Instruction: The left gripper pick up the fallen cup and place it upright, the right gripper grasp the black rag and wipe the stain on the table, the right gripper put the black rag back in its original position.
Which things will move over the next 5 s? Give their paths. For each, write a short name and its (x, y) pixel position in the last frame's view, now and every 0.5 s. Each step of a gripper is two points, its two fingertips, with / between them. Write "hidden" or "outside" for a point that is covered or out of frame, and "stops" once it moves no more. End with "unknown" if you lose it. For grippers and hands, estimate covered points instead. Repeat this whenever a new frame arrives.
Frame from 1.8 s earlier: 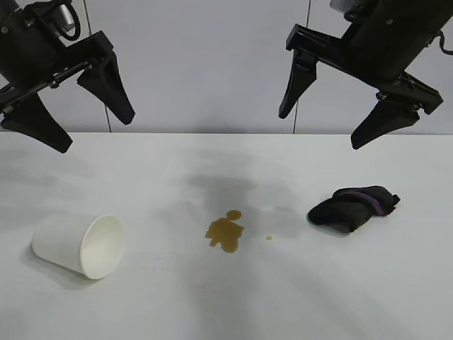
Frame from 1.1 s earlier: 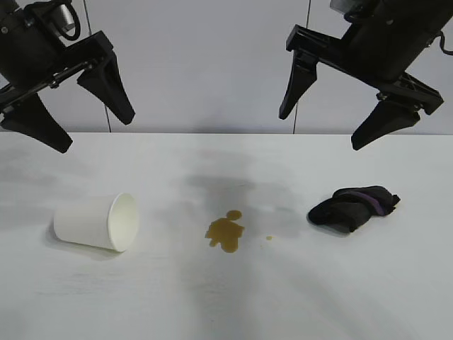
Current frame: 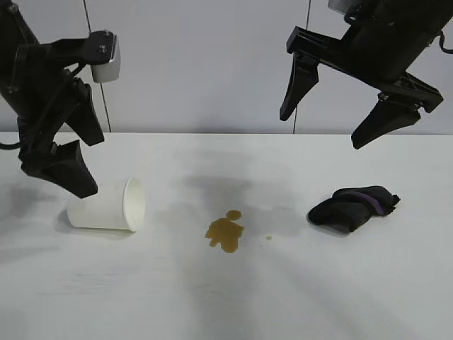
white paper cup: (107, 205) (98, 220) (97, 220) (114, 203) (127, 180) (136, 178) (122, 192) (113, 202) stops
robot's left gripper: (111, 180)/(106, 216) (117, 217)/(112, 253) (124, 232)/(122, 253) (156, 149)/(156, 161) (155, 149)/(158, 160) (156, 194)/(159, 208) (154, 187)/(161, 204) (118, 157)/(143, 140) (90, 138)/(129, 117) stops
robot's right gripper: (296, 127)/(341, 143) (296, 127)/(341, 143) (296, 127)/(341, 143) (296, 127)/(341, 143) (297, 127)/(341, 143) (296, 127)/(340, 142) (296, 124)/(339, 140) (296, 124)/(339, 140) (325, 154)/(371, 162) (335, 201)/(375, 205) (357, 218)/(365, 219)

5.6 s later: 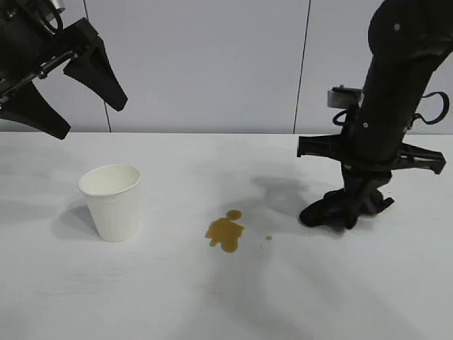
black rag: (345, 208) (268, 202) (218, 229) (239, 222) (256, 219) (228, 243) (208, 219) (221, 190) (257, 205) (272, 219) (272, 219)
robot's right gripper: (326, 184)/(327, 184) (245, 186)/(246, 186) (231, 254)/(232, 254) (311, 226)/(311, 226) (261, 242)/(262, 242) (199, 257)/(200, 257) (192, 216)/(192, 216) (249, 209)/(250, 209) (297, 232)/(315, 233) (312, 148)/(358, 158) (309, 137)/(353, 150)

